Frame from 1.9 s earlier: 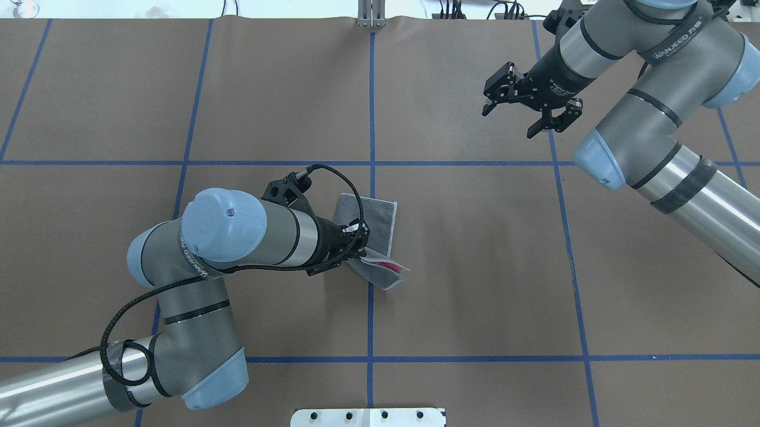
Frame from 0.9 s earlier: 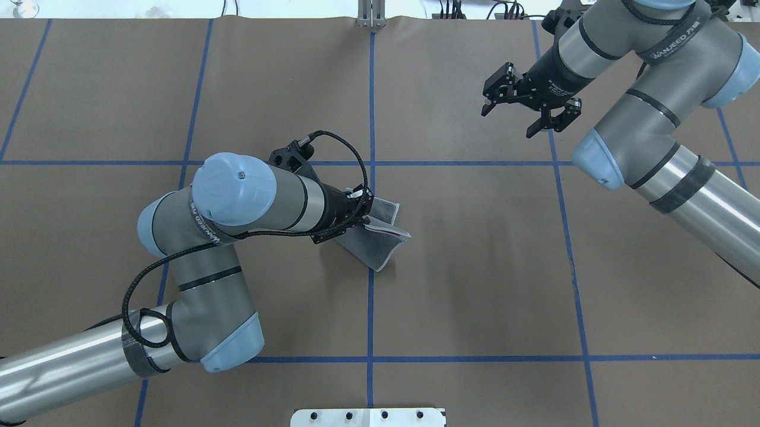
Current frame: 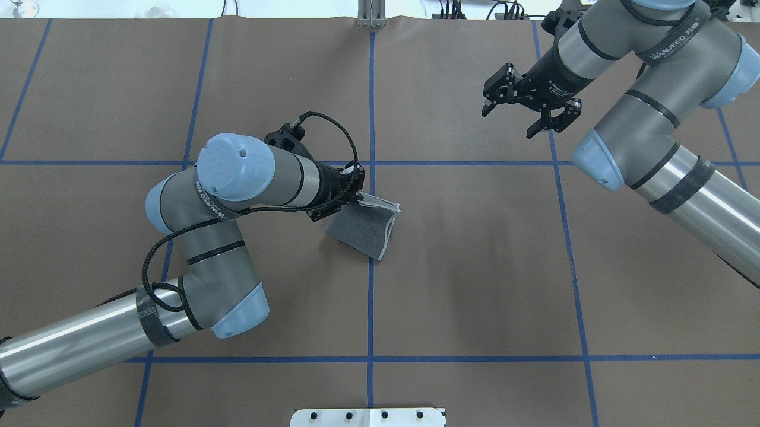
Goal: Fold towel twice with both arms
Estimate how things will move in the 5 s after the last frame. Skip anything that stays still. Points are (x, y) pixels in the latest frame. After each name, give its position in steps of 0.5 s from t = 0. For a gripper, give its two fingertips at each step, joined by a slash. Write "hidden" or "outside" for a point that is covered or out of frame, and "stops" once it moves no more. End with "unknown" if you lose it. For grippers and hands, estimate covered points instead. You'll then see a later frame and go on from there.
grey and pink towel: (365, 224) (365, 223) (364, 215) (362, 208) stops
robot's left gripper: (359, 198)/(360, 197) (358, 197)/(358, 196) (363, 184)/(364, 184) (350, 183)/(366, 161) (341, 180)/(366, 145) (322, 155)/(348, 119) (255, 141)/(284, 107) (234, 140)/(264, 108) stops
robot's right gripper: (485, 114)/(526, 134) (486, 115)/(527, 135) (486, 115)/(527, 135) (485, 115)/(526, 135) (484, 115)/(525, 134) (457, 119)/(499, 138) (398, 140)/(441, 153) (374, 172)/(412, 172) (374, 191)/(407, 184) (380, 198)/(401, 192) (384, 201)/(395, 197)

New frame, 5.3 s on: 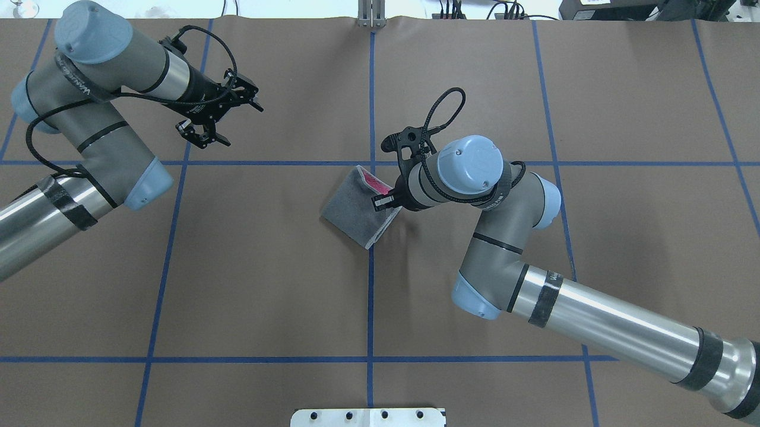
grey and pink towel: (362, 208) (362, 207) (362, 205) (368, 200) (373, 196) stops
robot's left gripper: (230, 143)/(260, 112) (230, 144)/(260, 113) (231, 146)/(261, 115) (231, 146)/(261, 116) (232, 147)/(262, 116) (232, 144)/(262, 113) (181, 117)/(214, 91) (49, 93)/(90, 84) outside outside outside
robot's right gripper: (384, 203)/(394, 200) (388, 203)/(390, 203) (392, 190)/(392, 190) (399, 180)/(399, 179) (399, 168)/(402, 167) (401, 134)/(429, 130) (469, 94)/(509, 85) (587, 71)/(629, 53) (735, 75)/outside outside outside

